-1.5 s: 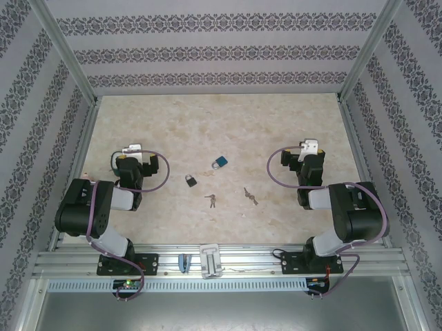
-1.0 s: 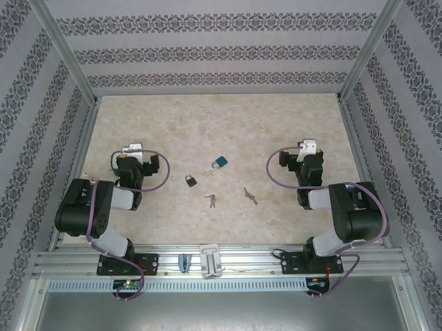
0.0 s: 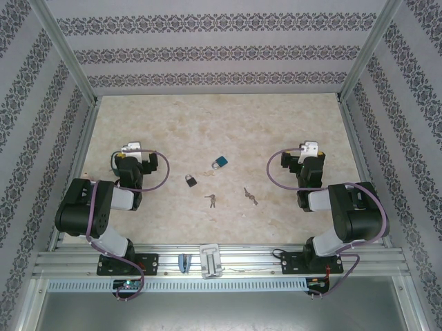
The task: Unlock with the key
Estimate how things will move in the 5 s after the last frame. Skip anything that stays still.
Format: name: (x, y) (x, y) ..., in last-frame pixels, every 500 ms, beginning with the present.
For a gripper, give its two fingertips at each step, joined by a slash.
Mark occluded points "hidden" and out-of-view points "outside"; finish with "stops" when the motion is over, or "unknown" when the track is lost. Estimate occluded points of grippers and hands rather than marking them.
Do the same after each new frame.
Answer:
silver key set: (211, 200) (211, 200) (211, 200) (211, 200) (211, 200) (211, 200) (218, 199) (215, 199) (216, 193) (216, 183) (217, 173)
robot's left gripper: (126, 153)/(150, 151) (125, 154)/(149, 152) (114, 144)/(136, 134) (145, 166)/(158, 157) (154, 191)/(164, 179) (156, 198)/(166, 185) (156, 202)/(166, 189) (158, 201)/(168, 188) (168, 189)/(178, 179) (179, 175)/(187, 167) (195, 159)/(200, 153)
robot's right gripper: (289, 150)/(313, 151) (290, 150)/(314, 152) (297, 132)/(311, 138) (247, 158)/(255, 159) (214, 188)/(224, 187) (212, 197)/(220, 196) (214, 197)/(220, 196) (213, 195)/(214, 195) (213, 187)/(213, 187) (218, 168)/(218, 168) (221, 161)/(221, 161)

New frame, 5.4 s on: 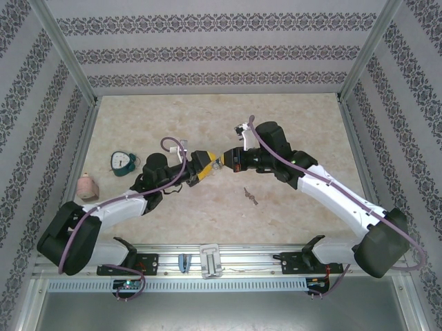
silver key set: (217, 165) (219, 164) (221, 164) (222, 162) (224, 162) (225, 162) (225, 164) (227, 166) (222, 177) (224, 169) (227, 165)
robot's left gripper: (211, 167)/(215, 157) (217, 164)/(219, 155) (220, 162)/(221, 155) (221, 162)/(221, 153) (222, 163)/(222, 155) (223, 163)/(223, 157) stops
robot's right gripper: (221, 159)/(222, 158) (221, 159)/(222, 159) (221, 160)/(222, 160) (223, 161)/(223, 161) (224, 157)/(224, 157) (225, 158)/(225, 158) (225, 161)/(225, 161) (226, 165)/(226, 165) (223, 175)/(223, 175) (225, 166)/(225, 166) (229, 163)/(229, 163)

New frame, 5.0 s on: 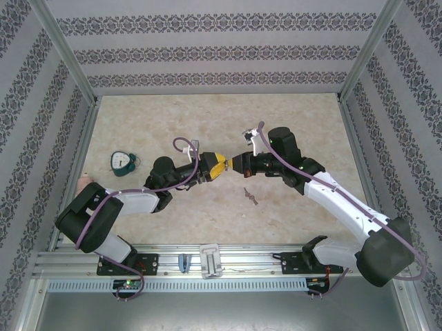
robot's left gripper: (224, 165)/(225, 159) (226, 164)/(227, 158) (227, 164)/(227, 161) (228, 167)/(228, 163) (227, 167)/(227, 163) (225, 167)/(227, 163) (226, 166)/(227, 164) (225, 168)/(226, 167) (222, 171)/(223, 171) (218, 173)/(218, 173) (222, 166)/(222, 166)

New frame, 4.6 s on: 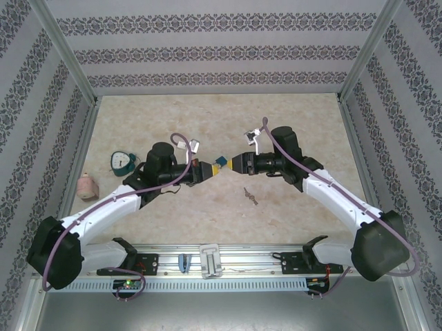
silver key set: (220, 168) (223, 168) (226, 168) (227, 168) (227, 167) (229, 161) (225, 155) (222, 159) (220, 160) (217, 161) (217, 157)
robot's left gripper: (217, 171)/(217, 171) (224, 167)/(224, 167) (225, 169)/(225, 169) (225, 169)/(225, 169) (206, 159)/(211, 157) (205, 161)/(210, 153) (215, 159)/(219, 149) (221, 157)/(223, 150) (222, 152)/(222, 152) (215, 153)/(215, 153) (206, 151)/(206, 151)
robot's right gripper: (228, 164)/(231, 164) (231, 158)/(233, 157) (228, 159)/(230, 158) (227, 164)/(227, 164) (232, 161)/(232, 161) (229, 158)/(230, 157) (226, 153)/(226, 153) (224, 156)/(225, 155) (223, 161)/(223, 161) (227, 165)/(237, 157) (231, 152)/(236, 153)

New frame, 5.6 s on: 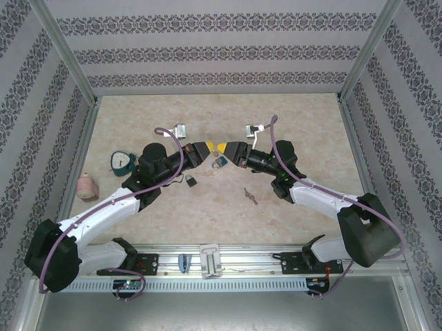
robot's left gripper: (212, 145)/(212, 145) (211, 144)/(211, 144) (210, 144)/(210, 144) (208, 145)/(208, 145) (204, 146)/(207, 144) (208, 151)/(208, 151) (209, 149)/(209, 149) (209, 148)/(209, 148) (209, 148)/(209, 148) (208, 149)/(208, 149) (195, 154)/(202, 149)
robot's right gripper: (218, 147)/(219, 149) (214, 151)/(215, 152) (212, 153)/(212, 154) (211, 154)/(211, 154) (212, 155)/(212, 155) (211, 158)/(211, 158) (213, 152)/(214, 153) (213, 152)/(214, 153) (212, 153)/(212, 154) (211, 155)/(211, 155) (218, 155)/(218, 155)

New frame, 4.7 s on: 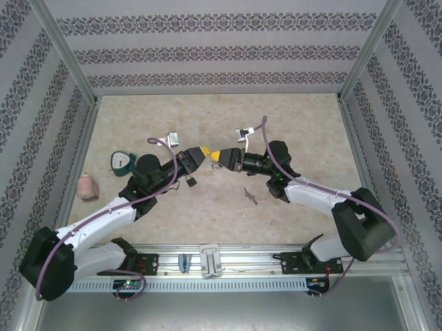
silver key set: (211, 159) (221, 161) (234, 167) (238, 171) (241, 174) (240, 174) (240, 174) (240, 174) (240, 174) (234, 176) (229, 178)
black padlock: (191, 181) (191, 181) (191, 181) (191, 181) (191, 181) (191, 181) (191, 181) (190, 181) (189, 181) (191, 173) (193, 165)
robot's left gripper: (206, 150)/(208, 149) (190, 157)/(200, 151) (185, 177)/(199, 168) (185, 179)/(199, 171) (184, 184)/(198, 175) (185, 184)/(199, 175) (185, 184)/(199, 176) (186, 185)/(197, 179) (187, 185)/(193, 181) (188, 182)/(194, 179) (190, 167)/(196, 163)
robot's right gripper: (212, 155)/(212, 155) (222, 157)/(222, 157) (235, 165)/(235, 165) (241, 171)/(241, 171) (242, 172)/(242, 172) (241, 173)/(241, 173) (240, 173)/(240, 173) (240, 173)/(240, 173) (240, 173)/(240, 173) (237, 176)/(237, 176) (229, 177)/(230, 177)

